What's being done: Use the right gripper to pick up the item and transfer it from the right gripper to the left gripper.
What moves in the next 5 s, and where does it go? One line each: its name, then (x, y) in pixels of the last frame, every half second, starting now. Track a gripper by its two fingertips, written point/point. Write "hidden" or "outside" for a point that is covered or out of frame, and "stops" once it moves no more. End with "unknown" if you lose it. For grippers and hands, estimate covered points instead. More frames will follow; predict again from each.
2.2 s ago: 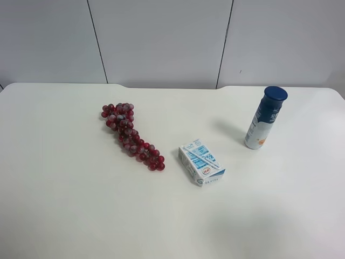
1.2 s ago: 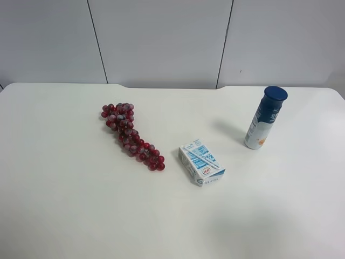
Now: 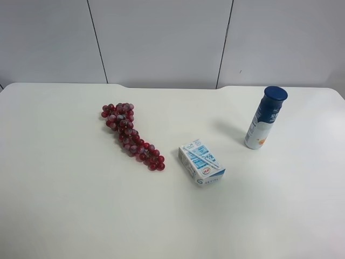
blue and white bottle: (265, 118) (265, 118) (265, 118) (265, 118) (265, 118) (264, 119) (266, 114) (267, 99) (244, 91) (202, 95) (166, 101)
right gripper: outside (306, 79)/(344, 77) (275, 89)/(323, 86) (256, 101)/(301, 97) (248, 108)/(287, 105) (248, 113)/(278, 112) (256, 108)/(279, 107) (259, 91)/(283, 93) (238, 81)/(263, 84) (196, 83)/(221, 86) (159, 91)/(186, 91)

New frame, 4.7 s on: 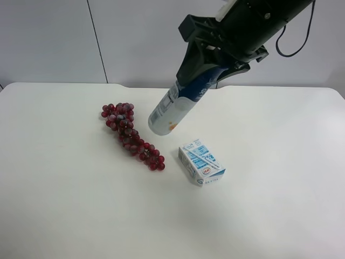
blue and white bottle: (187, 97) (154, 103) (124, 106) (114, 105) (110, 105) (112, 106) (114, 107) stops
left gripper: outside outside (38, 120)/(53, 189) (81, 97)/(101, 157) (96, 99)/(117, 151) (100, 105)/(117, 144) (105, 111)/(117, 136) (106, 114)/(118, 138) stops
right gripper: (181, 84)/(206, 86) (146, 93)/(174, 93) (114, 96)/(145, 97) (104, 95)/(136, 97) (100, 94)/(132, 96) (101, 95)/(133, 98) (103, 96)/(135, 99) (102, 98)/(144, 96) (102, 103)/(150, 104) (118, 120)/(168, 112) (169, 131)/(216, 106)

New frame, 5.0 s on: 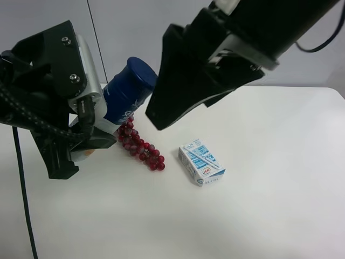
blue and white bottle: (116, 108) (116, 108) (116, 108) (116, 108) (116, 107) (117, 103) (117, 98) (76, 96) (35, 104) (34, 127) (39, 144)
left gripper: (105, 116)/(116, 140) (105, 116)/(116, 140) (105, 116)/(116, 140) (105, 116)/(116, 140) (105, 115)/(117, 139) (107, 112)/(118, 135) (105, 107)/(119, 131) (75, 101)/(86, 119) (47, 103)/(52, 117) (48, 123)/(49, 137) (57, 139)/(53, 152)
right gripper: (158, 129)/(208, 106) (294, 155)/(314, 100) outside outside outside outside outside outside outside outside outside

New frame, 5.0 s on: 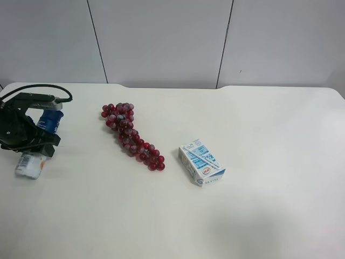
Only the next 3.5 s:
blue and white bottle: (39, 144) (44, 150) stops
left gripper: (57, 139)/(53, 152) (60, 133)/(63, 150) (41, 99)/(47, 117) outside outside outside outside outside

